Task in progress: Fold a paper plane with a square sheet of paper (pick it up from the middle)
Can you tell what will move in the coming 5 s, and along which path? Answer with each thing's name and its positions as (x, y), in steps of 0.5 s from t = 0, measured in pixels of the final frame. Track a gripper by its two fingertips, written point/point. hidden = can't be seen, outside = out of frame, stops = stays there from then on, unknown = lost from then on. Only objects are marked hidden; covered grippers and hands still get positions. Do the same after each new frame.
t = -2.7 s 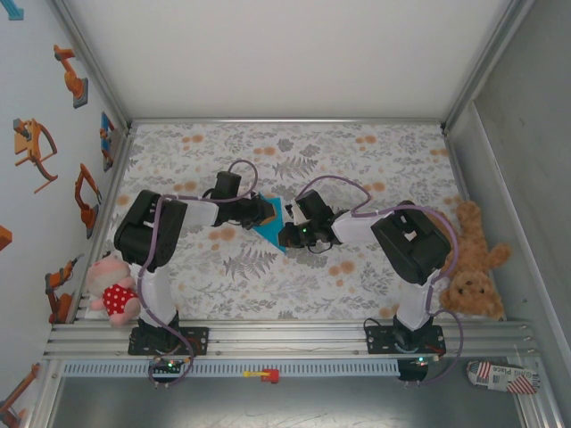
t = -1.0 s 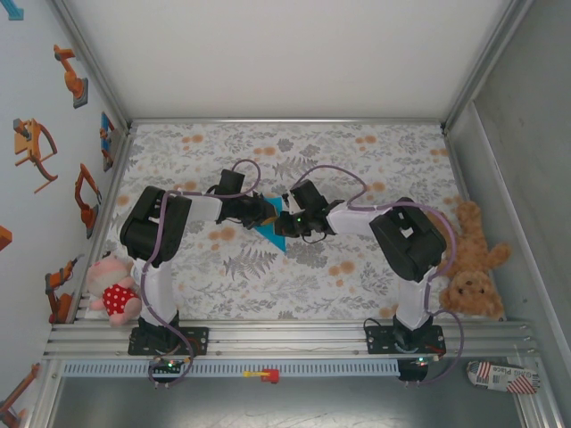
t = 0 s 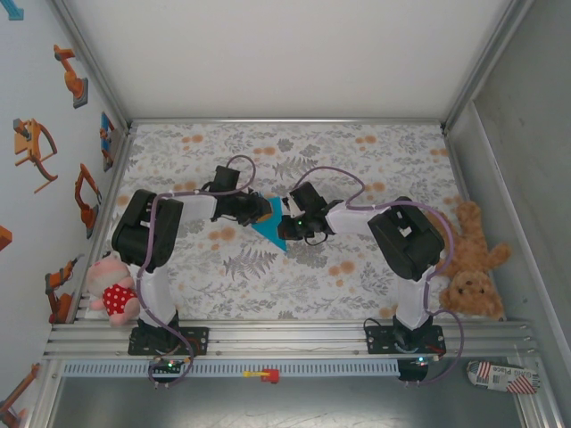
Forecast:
robot's right gripper: (279, 235)/(280, 235) (280, 235)/(281, 235) (280, 221)/(280, 221) (277, 232)/(277, 232) (279, 236)/(279, 236) (284, 244)/(284, 244) (282, 242)/(283, 242) (279, 243)/(279, 243) (290, 256)/(290, 256) (284, 234)/(284, 234) (284, 237)/(284, 237)

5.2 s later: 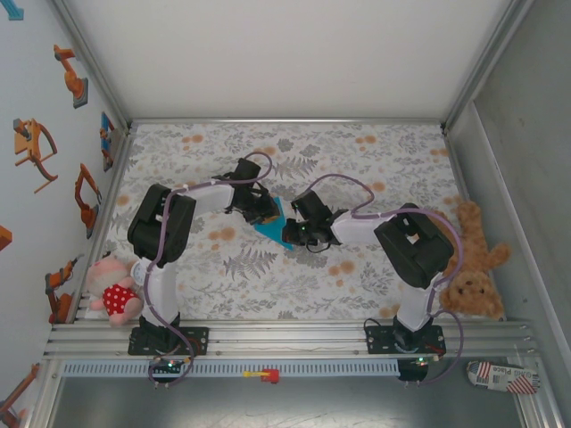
blue folded paper: (271, 220) (271, 220) (271, 220) (272, 220) (272, 220) (270, 214) (263, 193) (258, 175) (261, 170) (261, 170) (256, 177)
robot's left gripper: (274, 218)/(278, 216) (266, 213)/(270, 211) (254, 201)/(257, 198) (232, 184)/(237, 180) (222, 212)/(232, 202) (224, 209)/(234, 199) (244, 190)/(253, 181) (259, 185)/(265, 180) (266, 185)/(269, 183) (267, 185)/(268, 184) (261, 192)/(262, 191)
robot's right gripper: (284, 238)/(285, 238) (285, 238)/(285, 238) (285, 238)/(285, 238) (282, 231)/(285, 232) (280, 211)/(288, 212) (277, 215)/(277, 215) (270, 182)/(270, 182) (266, 169)/(266, 169) (267, 165)/(267, 165) (270, 168)/(270, 169) (292, 170)/(294, 174)

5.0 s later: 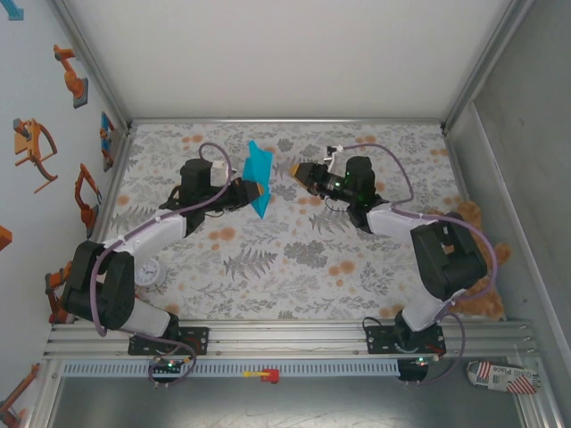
blue folded paper: (258, 177) (228, 182) (230, 193) (243, 200) (247, 202) (249, 202) (249, 202) (249, 197) (258, 199) (267, 203) (276, 207)
robot's left gripper: (263, 192)/(264, 191) (238, 193)/(240, 193) (235, 207)/(237, 208) (241, 211)/(247, 215) (257, 221)/(270, 225) (252, 215)/(270, 217) (232, 214)/(247, 211) (242, 201)/(244, 201) (255, 200)/(256, 200) (270, 204)/(271, 205) (280, 213)/(281, 214)
robot's right gripper: (290, 170)/(292, 173) (323, 181)/(329, 184) (338, 190)/(345, 193) (338, 191)/(345, 193) (337, 191)/(345, 194) (328, 197)/(336, 200) (281, 202)/(288, 203) (289, 199)/(296, 201) (328, 199)/(335, 202) (347, 201)/(354, 205) (356, 203)/(363, 208)

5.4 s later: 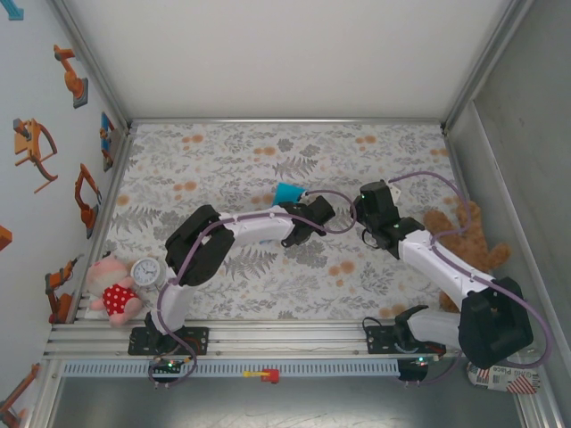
robot's left gripper: (284, 219)/(289, 223) (286, 217)/(299, 224) (282, 216)/(295, 220) (273, 217)/(285, 218) (270, 218)/(279, 218) (270, 218)/(278, 217) (269, 218)/(277, 217) (267, 217)/(275, 216) (274, 221)/(285, 224) (282, 220)/(292, 229) (282, 221)/(290, 230)
robot's right gripper: (358, 203)/(365, 208) (358, 204)/(365, 208) (351, 210)/(357, 214) (341, 209)/(347, 213) (317, 211)/(323, 215) (290, 219)/(296, 225) (287, 217)/(291, 221) (291, 214)/(291, 215) (296, 213)/(296, 213) stops

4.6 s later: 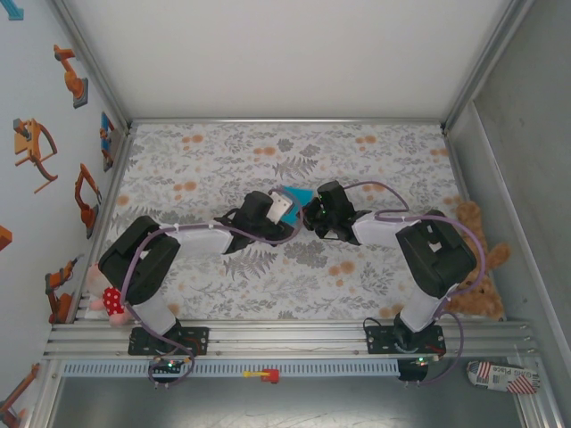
blue folded paper: (290, 210) (292, 210) (293, 211) (294, 213) (297, 215) (300, 218) (301, 218) (297, 217) stops
robot's left gripper: (282, 220)/(292, 229) (282, 221)/(290, 230) (284, 223)/(290, 231) (285, 223)/(292, 231) (289, 226)/(291, 229) (291, 229)/(292, 230) stops
robot's right gripper: (298, 216)/(298, 216) (298, 214)/(298, 214) (297, 213)/(297, 213) (298, 215)/(298, 215) (297, 214)/(300, 218) (316, 202)/(325, 215) (327, 204)/(338, 216) (326, 213)/(339, 222) (313, 214)/(326, 221) (304, 216)/(317, 221) (300, 215)/(313, 220)

